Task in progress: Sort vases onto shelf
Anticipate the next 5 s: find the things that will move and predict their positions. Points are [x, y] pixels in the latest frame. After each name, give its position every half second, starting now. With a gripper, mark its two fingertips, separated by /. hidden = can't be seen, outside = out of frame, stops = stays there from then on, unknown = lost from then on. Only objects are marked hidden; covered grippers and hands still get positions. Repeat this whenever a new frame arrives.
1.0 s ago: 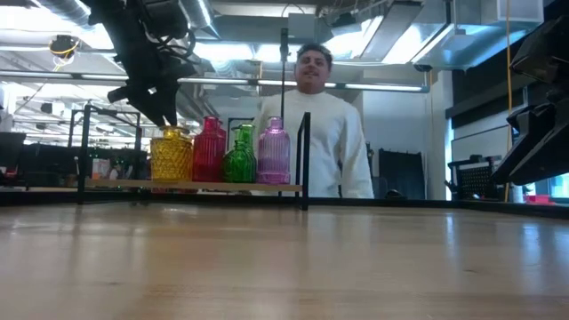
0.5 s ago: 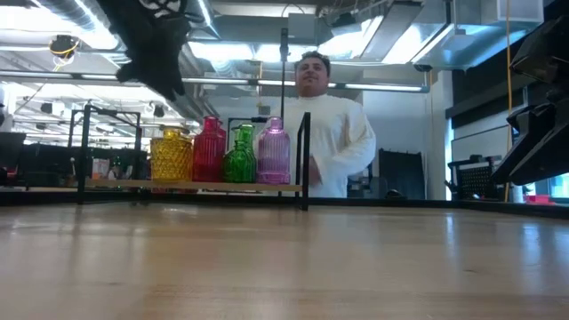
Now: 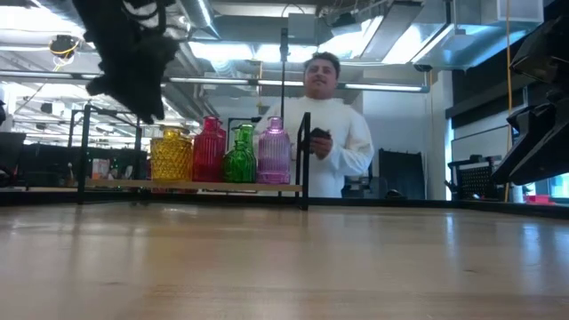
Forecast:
robot's left gripper: [156, 122]/[164, 118] [159, 146]/[169, 144] [156, 146]/[167, 144] [159, 121]/[167, 117] [175, 53]/[175, 53] [178, 40]/[178, 39] [156, 44]/[155, 44] [147, 58]/[147, 58] [148, 67]/[147, 67] stops
robot's right gripper: [512, 181]/[497, 180] [507, 178]/[493, 177] [505, 177]/[491, 176] [508, 178]/[493, 176] [513, 100]/[505, 102] [446, 101]/[445, 101] [444, 92]/[443, 93] [447, 90]/[446, 90] [450, 81]/[449, 82] stops

